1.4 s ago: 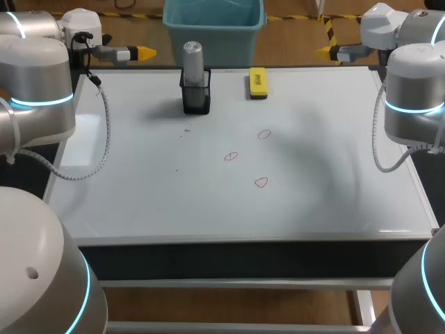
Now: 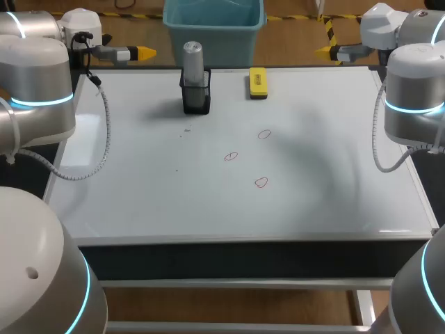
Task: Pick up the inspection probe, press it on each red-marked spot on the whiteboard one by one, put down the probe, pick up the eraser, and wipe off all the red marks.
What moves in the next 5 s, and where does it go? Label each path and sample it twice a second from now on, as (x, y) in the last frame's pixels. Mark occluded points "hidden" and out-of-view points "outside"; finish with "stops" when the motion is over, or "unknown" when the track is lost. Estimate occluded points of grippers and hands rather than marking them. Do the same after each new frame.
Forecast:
robot's left gripper: (130, 44) (130, 44) (136, 37) (143, 32) (168, 35) (184, 43) (194, 53) (202, 59) (199, 62) (196, 59) (203, 59)

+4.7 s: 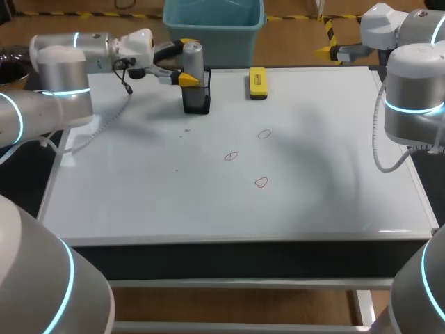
silver cylindrical inspection probe: (194, 74) (194, 74) (195, 72) (193, 61) (191, 51) (185, 40) (175, 32) (154, 42) (139, 58) (133, 63) (133, 63)
robot's left gripper: (198, 59) (202, 58) (202, 58) (203, 55) (198, 37) (193, 23) (182, 13) (158, 24) (142, 40) (138, 44) (138, 44)
robot's right gripper: (337, 37) (337, 37) (337, 37) (337, 37) (337, 37) (337, 37) (337, 37) (337, 37) (337, 37) (337, 37) (327, 37)

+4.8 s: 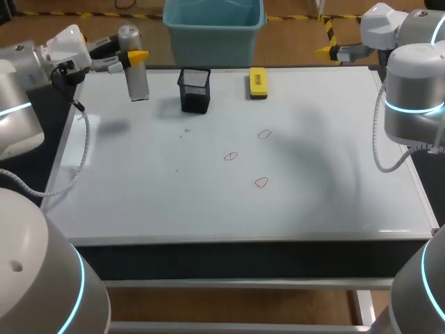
robot's right gripper: (337, 37) (306, 37) (283, 43) (277, 43) (278, 38) (264, 44) (262, 55) (259, 66) (263, 68) (259, 75) (260, 79)

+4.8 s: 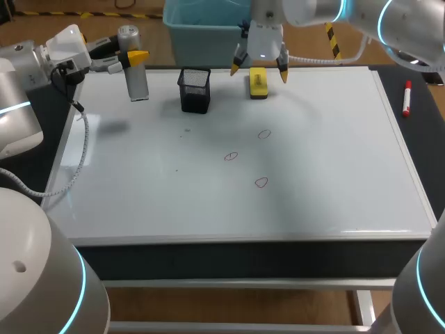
silver cylindrical inspection probe: (133, 63) (133, 63) (133, 63) (133, 63) (133, 63) (133, 63) (133, 63) (133, 63) (133, 63) (138, 63) (170, 50)
yellow whiteboard eraser: (258, 83) (258, 82) (259, 82) (264, 77) (287, 72) (320, 70) (340, 84) (354, 95) stops
robot's left gripper: (138, 44) (138, 44) (138, 44) (138, 44) (138, 44) (138, 44) (138, 44) (138, 44) (138, 44) (138, 44) (177, 30)
robot's right gripper: (259, 78) (260, 82) (260, 83) (265, 78) (288, 74) (321, 72) (344, 87) (356, 96) stops

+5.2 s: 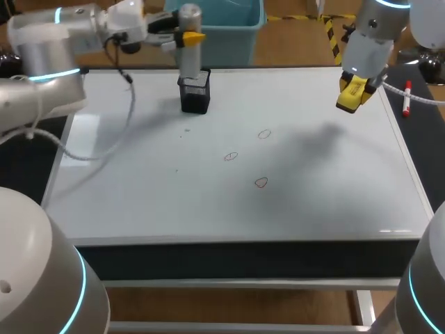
silver cylindrical inspection probe: (190, 42) (220, 41) (229, 69) (234, 94) (235, 109) (236, 118) (235, 123) (234, 126) (232, 124) (230, 116) (219, 111)
robot's left gripper: (198, 24) (230, 24) (237, 52) (242, 76) (242, 92) (243, 100) (243, 106) (241, 110) (241, 110) (241, 105) (228, 94)

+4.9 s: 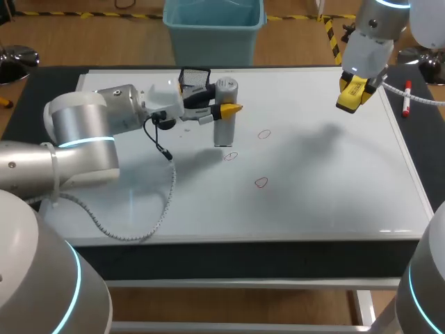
silver cylindrical inspection probe: (225, 112) (197, 106) (165, 102) (154, 95) stops
yellow whiteboard eraser: (353, 94) (353, 94) (353, 94) (353, 94) (333, 101) (301, 133) (274, 144) (247, 156) (231, 159) stops
robot's left gripper: (232, 95) (203, 90) (170, 85) (158, 77) stops
robot's right gripper: (355, 95) (355, 95) (355, 95) (355, 95) (334, 103) (301, 135) (265, 160) (243, 163) (227, 159) (228, 157) (235, 156)

